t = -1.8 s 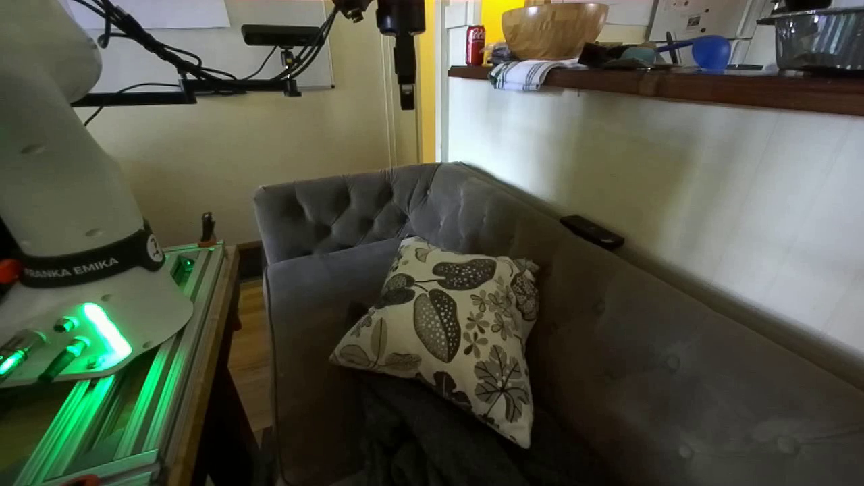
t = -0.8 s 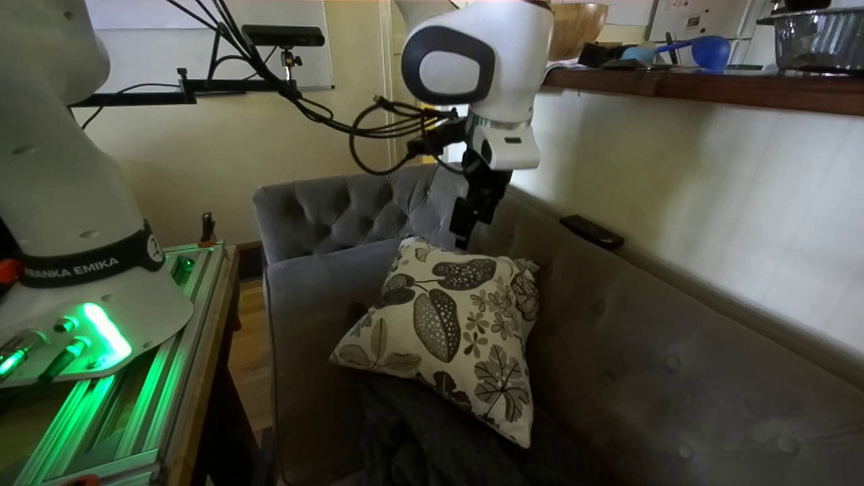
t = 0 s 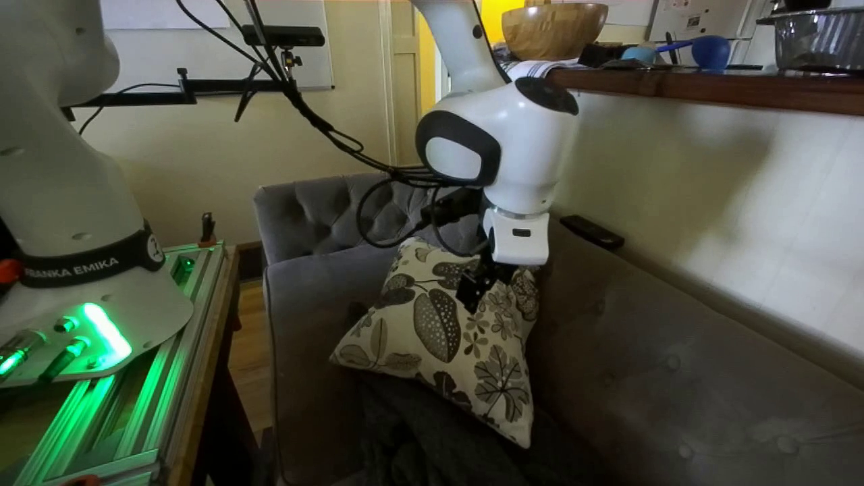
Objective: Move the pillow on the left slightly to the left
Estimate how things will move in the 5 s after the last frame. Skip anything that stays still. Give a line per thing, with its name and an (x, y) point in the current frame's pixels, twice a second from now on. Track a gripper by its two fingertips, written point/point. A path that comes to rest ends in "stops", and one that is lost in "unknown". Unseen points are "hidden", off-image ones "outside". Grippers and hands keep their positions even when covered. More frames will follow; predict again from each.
floral patterned pillow: (447, 329) (447, 329) (447, 329) (447, 328) (446, 326) (446, 324) (436, 307) (423, 285) (409, 251) (405, 248) (415, 235)
gripper: (471, 310)/(503, 284) (486, 375)/(524, 351) (460, 394)/(499, 377) (482, 385)/(522, 374) (479, 392)/(504, 386) (489, 373)/(496, 370) (467, 319)/(473, 316) (439, 254)/(443, 249) (406, 194)/(408, 189) (401, 194)/(403, 190) (398, 147)/(398, 143)

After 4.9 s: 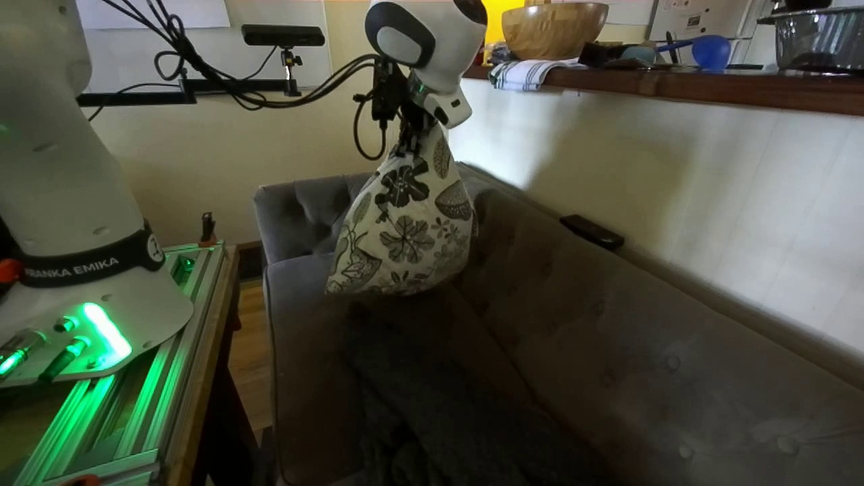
floral patterned pillow: (406, 225) (470, 294) (472, 298) (471, 297) stops
gripper: (399, 155)/(399, 151) (407, 95)/(406, 91) (451, 128)/(449, 125) (497, 164)/(496, 161) (496, 164)/(494, 161) (546, 185)/(545, 180) (573, 262)/(580, 238) (529, 310)/(550, 282) (509, 328)/(523, 319) (503, 339)/(503, 339) (479, 322)/(479, 322)

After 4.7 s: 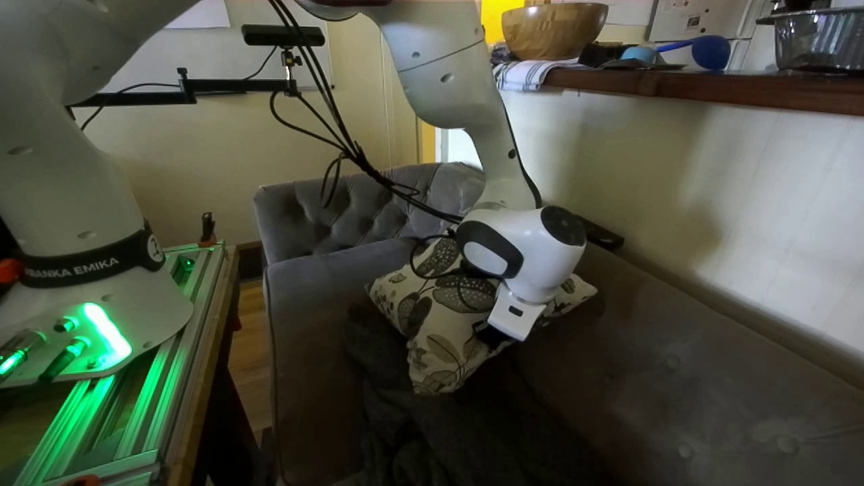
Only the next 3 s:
floral patterned pillow: (471, 297) (464, 287) (459, 282) (461, 287) (464, 293) stops
gripper: (491, 346)/(491, 346) (467, 298)/(468, 298) (456, 279)/(456, 279) (507, 304)/(508, 304) (571, 307)/(572, 307) (540, 285)/(556, 269) (463, 204)/(483, 176)

